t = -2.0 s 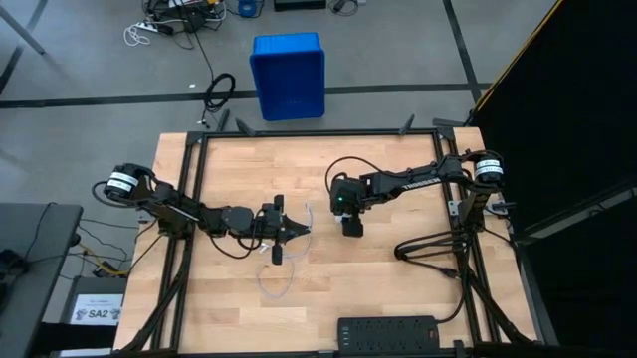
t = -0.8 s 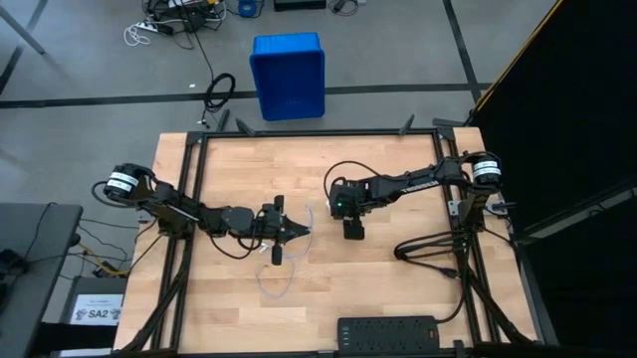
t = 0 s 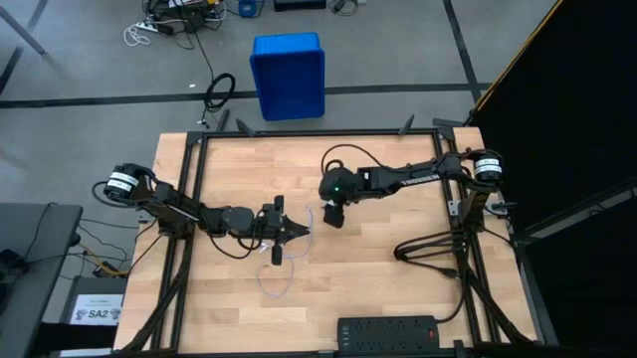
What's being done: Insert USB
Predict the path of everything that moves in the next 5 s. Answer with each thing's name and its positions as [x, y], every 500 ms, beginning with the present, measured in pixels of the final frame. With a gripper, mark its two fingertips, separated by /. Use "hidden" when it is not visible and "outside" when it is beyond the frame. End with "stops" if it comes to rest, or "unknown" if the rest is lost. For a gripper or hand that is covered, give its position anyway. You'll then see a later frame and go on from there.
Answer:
robot's right gripper: [322, 208]/[325, 195] [326, 222]/[327, 211] [335, 224]/[336, 213] [325, 223]/[327, 213] [321, 205]/[325, 197] [338, 179]/[344, 174] [318, 187]/[323, 182] [328, 198]/[340, 190] [327, 218]/[338, 214] [324, 207]/[336, 202] [327, 200]/[337, 195]

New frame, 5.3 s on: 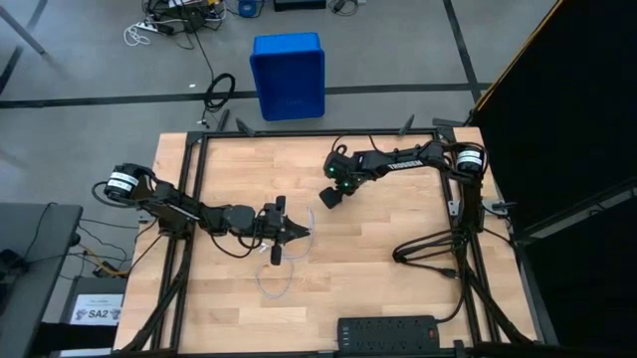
white USB charger: hidden hidden hidden hidden [331, 223] [327, 239] [325, 245] [327, 242] stops
robot's left gripper: [310, 232]/[310, 232] [310, 232]/[310, 232] [310, 232]/[310, 232] [310, 232]/[310, 232] [308, 232]/[308, 232] [324, 238]/[324, 238] [327, 235]/[327, 235] stops
robot's right gripper: [330, 199]/[338, 193] [340, 197]/[345, 191] [342, 200]/[345, 195] [323, 213]/[324, 207] [332, 231]/[332, 223] [321, 246]/[320, 237] [321, 251]/[319, 243] [321, 247]/[320, 239] stops

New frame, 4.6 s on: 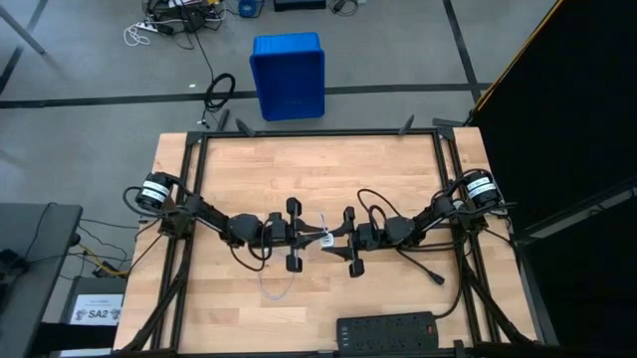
robot's left gripper: [326, 231]/[326, 231] [327, 232]/[327, 232] [327, 235]/[327, 235] [327, 237]/[327, 237] [319, 236]/[319, 236] [316, 236]/[316, 236] [317, 245]/[317, 245] stops

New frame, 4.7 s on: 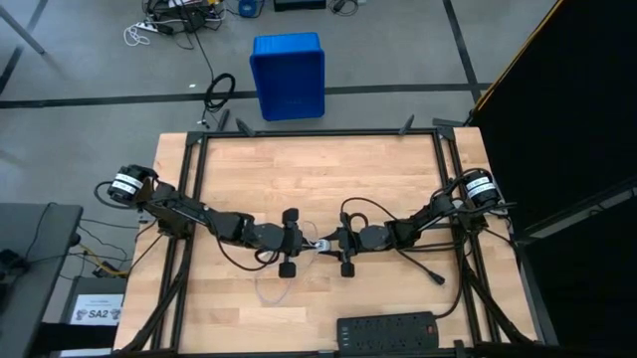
robot's right gripper: [318, 250]/[318, 242] [317, 249]/[317, 241] [318, 249]/[318, 241] [318, 249]/[318, 241] [319, 253]/[318, 245] [315, 250]/[315, 242] [315, 251]/[315, 243] [314, 252]/[314, 244] [312, 253]/[312, 245] [310, 254]/[310, 245] [305, 256]/[305, 248]

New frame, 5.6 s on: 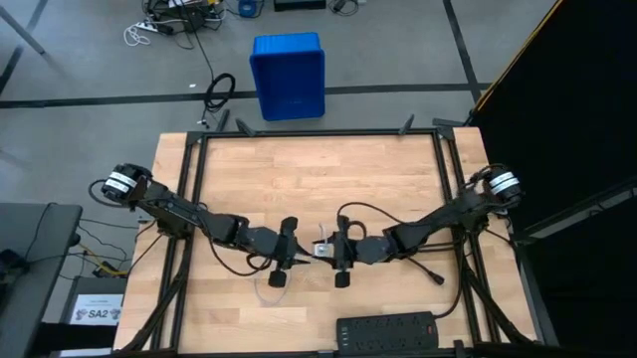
white USB charger: [321, 250] [353, 284] [369, 305] [370, 322] [371, 319] [368, 325] [371, 324] [368, 321] [368, 321] [365, 319] [364, 318]
white USB cable: [292, 267] [310, 281] [318, 291] [316, 296] stops
robot's right gripper: [313, 255]/[313, 246] [348, 299]/[346, 290] [363, 318]/[362, 309] [367, 332]/[365, 323] [366, 329]/[365, 320] [364, 334]/[363, 326] [367, 334]/[366, 325] [364, 331]/[363, 322] [362, 325]/[361, 316] stops

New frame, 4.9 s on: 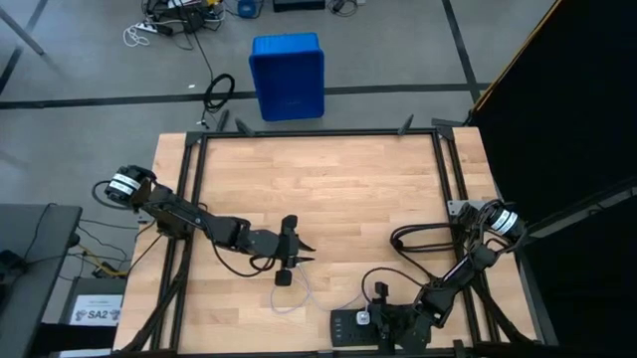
white USB charger: [363, 317] [365, 320] [365, 320] [361, 310] [357, 301] [357, 297] stops
white USB cable: [313, 295] [314, 295] [314, 293] [313, 288] [312, 284] [312, 280] stops
black power strip: [380, 326] [382, 329] [382, 329] [377, 321] [373, 314] [372, 310] stops
robot's left gripper: [315, 252]/[314, 258] [315, 252]/[314, 258] [315, 252]/[314, 258] [315, 252]/[314, 258] [315, 252]/[314, 258] [315, 252]/[314, 258] [315, 251]/[314, 258] [314, 248]/[313, 255] [315, 231]/[315, 238] stops
robot's right gripper: [360, 324]/[359, 315] [363, 335]/[361, 309] [364, 331]/[363, 305] [363, 328]/[362, 303] [353, 306]/[353, 283] [366, 302]/[366, 278] [388, 284]/[390, 261] [398, 262]/[404, 239] [395, 251]/[404, 229] stops

